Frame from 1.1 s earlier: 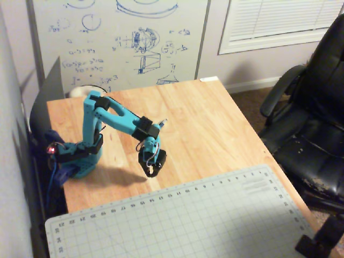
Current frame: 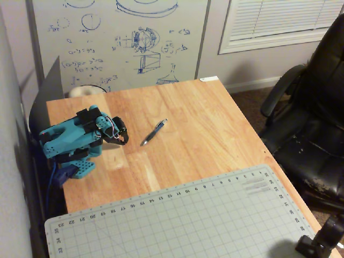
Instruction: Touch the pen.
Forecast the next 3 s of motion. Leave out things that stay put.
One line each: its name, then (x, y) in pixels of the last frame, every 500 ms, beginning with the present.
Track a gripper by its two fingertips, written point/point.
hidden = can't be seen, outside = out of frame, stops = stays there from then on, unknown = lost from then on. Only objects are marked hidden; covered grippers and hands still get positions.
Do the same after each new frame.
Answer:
robot gripper: (124, 145)/(126, 143) (134, 138)/(137, 137) (144, 132)/(147, 131) (153, 128)/(157, 126) (159, 128)/(162, 126) stops

